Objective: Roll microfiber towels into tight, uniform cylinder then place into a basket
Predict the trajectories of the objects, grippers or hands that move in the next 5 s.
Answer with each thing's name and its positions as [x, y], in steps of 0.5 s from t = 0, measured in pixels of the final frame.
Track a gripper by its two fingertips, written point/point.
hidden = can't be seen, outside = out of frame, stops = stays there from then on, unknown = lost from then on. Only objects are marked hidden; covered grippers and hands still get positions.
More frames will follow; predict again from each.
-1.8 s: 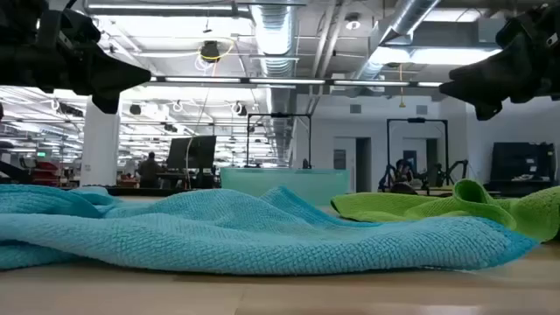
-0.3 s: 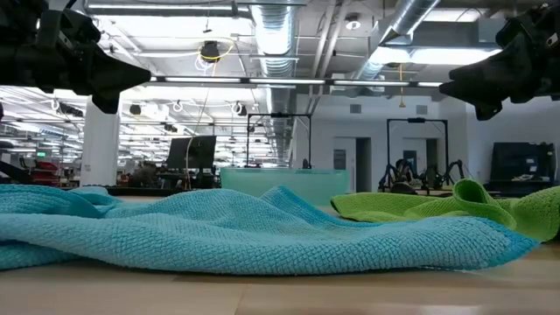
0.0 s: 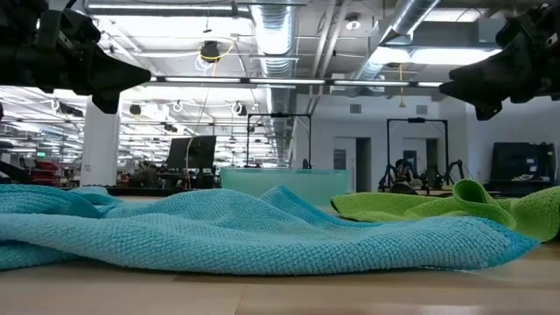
robot's right gripper: [450, 77]/[439, 90] [450, 77]/[439, 90] [450, 77]/[439, 90] [450, 77]/[439, 90] [450, 77]/[439, 90] [450, 77]/[439, 90] [450, 75]/[439, 87] [450, 74]/[439, 86] [455, 7]/[444, 25] outside outside/[411, 15]

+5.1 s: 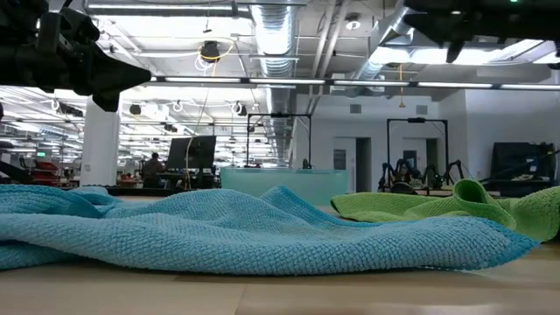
blue microfiber towel: [236, 233] [236, 233] [236, 233] [236, 233] [236, 233] [236, 233] [236, 233] [240, 234] [248, 236] [256, 238] [261, 240]
robot's right gripper: [401, 2]/[400, 19] [363, 17]/[365, 30] [330, 22]/[337, 34] [308, 73]/[315, 83] [270, 116]/[275, 124] [251, 176]/[256, 176] [255, 191]/[261, 189] [256, 209]/[262, 206] [264, 213]/[265, 212] [275, 208]/[275, 208] [296, 194]/[296, 194]

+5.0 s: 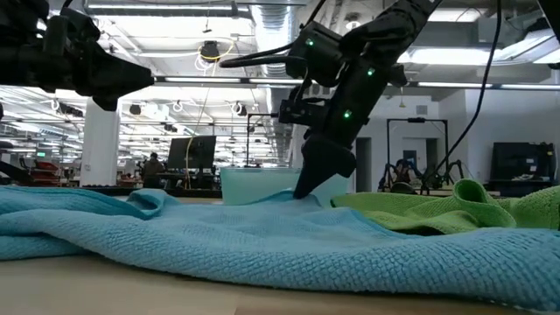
blue microfiber towel: [261, 240] [259, 236] [258, 234] [257, 232] [257, 232] [257, 232] [257, 232] [257, 232] [256, 228] [250, 207] [234, 173]
robot's left gripper: [154, 81]/[151, 75] [156, 111]/[154, 102] [156, 155]/[159, 147] [154, 181]/[158, 173] [147, 203]/[154, 197] [144, 205]/[151, 198] [136, 208]/[143, 200] [138, 206]/[139, 205] [152, 191]/[152, 191] [148, 119]/[148, 119] [111, 33]/[111, 33]
robot's right gripper: [296, 194]/[296, 194] [296, 184]/[296, 184] [294, 175]/[294, 174] [294, 175]/[294, 175] [294, 175]/[294, 175] [295, 176]/[295, 176] [295, 176]/[295, 176] [295, 176]/[295, 176] [295, 168]/[295, 167] [301, 93]/[301, 93] outside

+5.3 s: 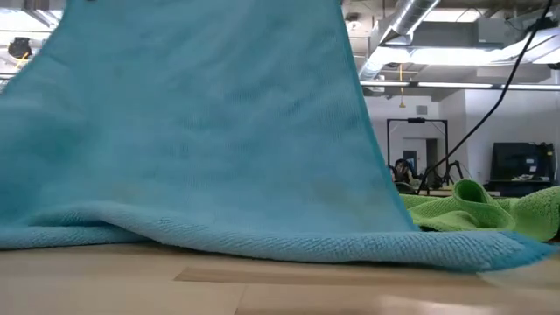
blue microfiber towel: [214, 145] [200, 104] [208, 65] [233, 37] [237, 69] [213, 57] [184, 31] [245, 44] [201, 118] [208, 163] [210, 179]
robot's left gripper: outside outside outside outside outside outside outside outside outside [77, 35]/[77, 35] [117, 71]/[117, 71]
robot's right gripper: outside outside outside outside outside outside outside outside outside [321, 37]/[321, 37] [307, 67]/[307, 67]

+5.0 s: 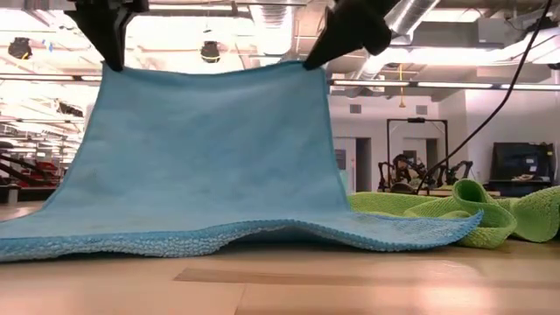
blue microfiber towel: [210, 179] [210, 186] [208, 191] [205, 203] [201, 201] [202, 194] [208, 201] [224, 224] [228, 226] stops
robot's left gripper: [117, 71]/[117, 71] [120, 58]/[120, 58] [90, 104]/[90, 104] [66, 122]/[66, 122] [13, 119]/[13, 119] outside outside [1, 113]/outside [67, 111]/[51, 110] [106, 105]/[94, 106] [106, 173]/[96, 178]
robot's right gripper: [307, 67]/[307, 67] [319, 100]/[318, 99] [329, 95]/[329, 95] [338, 167]/[338, 166] [354, 157]/[353, 157] [372, 158]/[372, 158] [385, 169]/[385, 168] [417, 186]/[415, 186] [454, 190]/[427, 184] [449, 115]/[401, 118] [413, 138]/[395, 132]

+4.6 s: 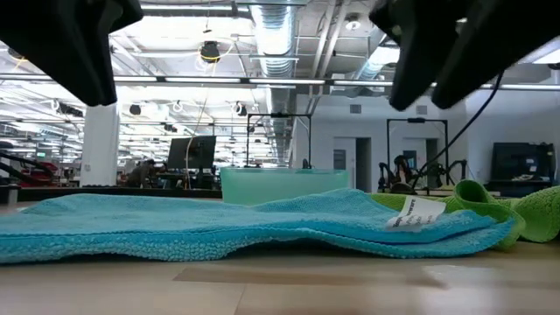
blue microfiber towel: [229, 227] [229, 227] [229, 227] [229, 227] [224, 225] [187, 220] [137, 214] [110, 214] stops
robot's left gripper: [113, 104]/[102, 105] [112, 178]/[103, 183] [190, 191]/[184, 195] [246, 190]/[246, 189] [235, 206]/[235, 204] [210, 215]/[214, 215] [134, 212]/[139, 215] [147, 169]/[152, 170] [206, 192]/[209, 192] [191, 196]/[195, 197] [173, 194]/[177, 197]
robot's right gripper: [434, 103]/[392, 105] [410, 136]/[396, 130] [399, 102]/[392, 102] [344, 50]/[342, 52] [340, 85]/[340, 85] stops

